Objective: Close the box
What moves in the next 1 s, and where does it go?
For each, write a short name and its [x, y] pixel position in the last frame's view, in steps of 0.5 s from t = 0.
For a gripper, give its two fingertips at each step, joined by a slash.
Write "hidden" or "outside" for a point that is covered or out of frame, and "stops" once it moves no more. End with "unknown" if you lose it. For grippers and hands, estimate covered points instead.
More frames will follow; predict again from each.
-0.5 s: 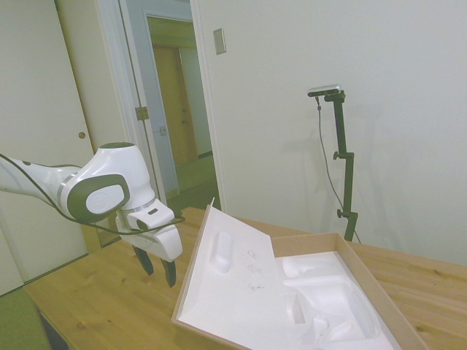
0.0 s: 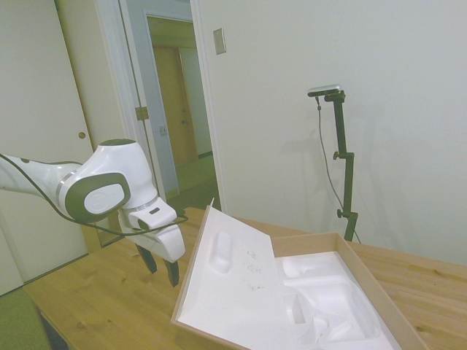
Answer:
white-lined cardboard box lid: [231, 283] [255, 271] [287, 257]
robot gripper: [153, 273]/[175, 286] [191, 260]/[218, 279] [244, 259]/[280, 285]

